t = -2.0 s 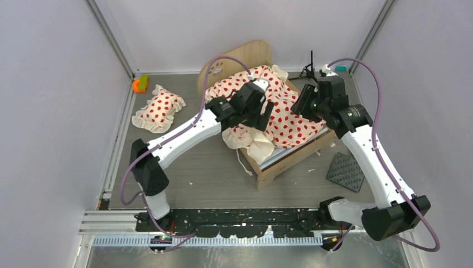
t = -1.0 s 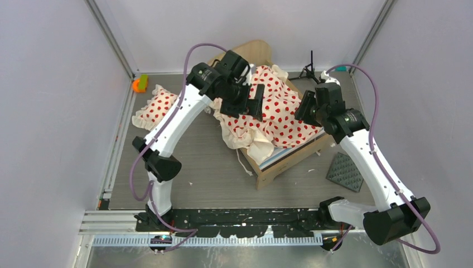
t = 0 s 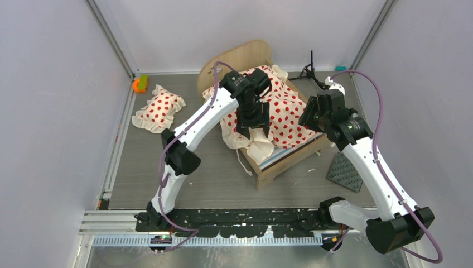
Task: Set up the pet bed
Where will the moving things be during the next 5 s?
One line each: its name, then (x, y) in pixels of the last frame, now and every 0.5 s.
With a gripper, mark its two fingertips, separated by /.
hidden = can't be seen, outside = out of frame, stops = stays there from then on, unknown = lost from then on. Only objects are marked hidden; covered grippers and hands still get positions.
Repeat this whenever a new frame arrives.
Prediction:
robot's left gripper: (251, 139)/(267, 137) (251, 135)/(252, 134) (236, 123)/(236, 123) (231, 118)/(231, 118) (228, 118)/(228, 118) stops
robot's right gripper: (301, 119)/(312, 122) (291, 124)/(301, 125) (278, 128)/(285, 128) (255, 146)/(263, 142) (244, 157)/(255, 150) (238, 156)/(249, 149) (235, 157)/(246, 150) (232, 157)/(243, 151) (231, 158)/(241, 151) (229, 160)/(238, 154) (229, 161)/(241, 154)

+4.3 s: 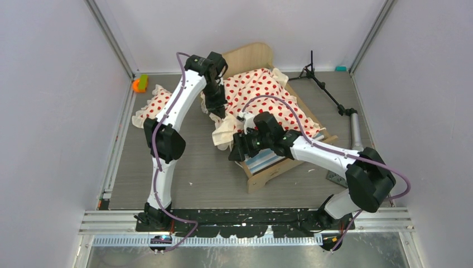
robot's right gripper: (229, 159)/(238, 153) (228, 162)/(239, 155) (231, 158)/(244, 150) (228, 147)/(240, 141) (230, 152)/(241, 147) (229, 158)/(240, 152) (228, 159)/(239, 153) (228, 162)/(239, 156) (227, 163)/(239, 156) (225, 165)/(238, 157) (225, 152)/(238, 144)

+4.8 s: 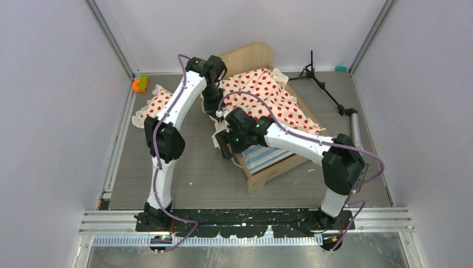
robot's right gripper: (225, 156)/(238, 148) (227, 151)/(241, 143) (226, 153)/(240, 146) (226, 155)/(237, 149) (224, 153)/(236, 148) (224, 155)/(236, 150) (225, 158)/(238, 152) (227, 156)/(243, 149) (235, 154)/(250, 146) (235, 153)/(251, 145) (230, 153)/(245, 146)

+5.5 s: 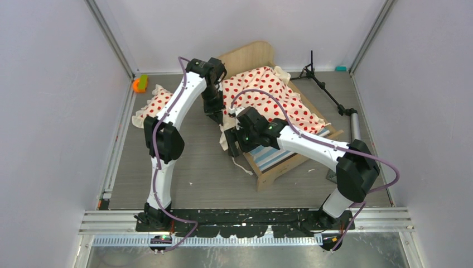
robot's right gripper: (230, 154)/(244, 147) (231, 155)/(244, 149) (231, 159)/(245, 152) (233, 160)/(247, 152) (233, 165)/(247, 155) (233, 163)/(247, 153) (233, 158)/(247, 150) (231, 149)/(245, 141) (236, 150)/(251, 143) (236, 155)/(250, 149) (233, 158)/(247, 152)

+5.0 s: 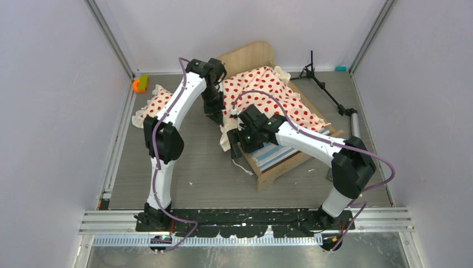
robot's left gripper: (222, 126)/(223, 125) (222, 126)/(223, 126) (222, 126)/(223, 126) (223, 125)/(223, 124) (223, 119)/(234, 116) (211, 101)/(233, 95) (203, 120)/(225, 117) (207, 139)/(230, 140) (262, 162)/(289, 169) (276, 162)/(306, 172) (276, 173)/(305, 192)
robot's right gripper: (233, 158)/(247, 152) (233, 161)/(247, 155) (233, 163)/(248, 156) (236, 149)/(251, 142) (251, 116)/(267, 115) (299, 81)/(316, 89) (306, 77)/(321, 87) (297, 84)/(309, 94) (292, 72)/(306, 83) (285, 95)/(301, 104) (282, 112)/(298, 119)

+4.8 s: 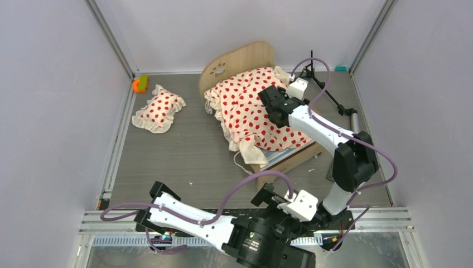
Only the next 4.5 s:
wooden pet bed with striped mattress: (269, 115) (269, 115) (269, 115) (269, 115) (268, 115) (268, 114) (265, 110) (265, 109) (254, 111) (235, 114)
red polka-dot blanket: (262, 113) (262, 114) (262, 114) (262, 114) (262, 113) (262, 112) (259, 108) (259, 107) (250, 110) (236, 113)
robot's left gripper: (272, 182)/(301, 199) (287, 169)/(314, 185) (291, 165)/(324, 183) (237, 128)/(270, 144) (196, 89)/(229, 99) (215, 110)/(239, 121) (203, 122)/(227, 132) (200, 127)/(224, 137) (195, 142)/(216, 152) (196, 157)/(214, 167)
robot's right gripper: (284, 107)/(300, 115) (279, 112)/(296, 118) (279, 107)/(296, 115) (287, 94)/(305, 105) (305, 139)/(323, 150) (301, 156)/(316, 167) (296, 147)/(309, 158) (291, 145)/(301, 152) (306, 148)/(309, 149) (296, 128)/(299, 128)

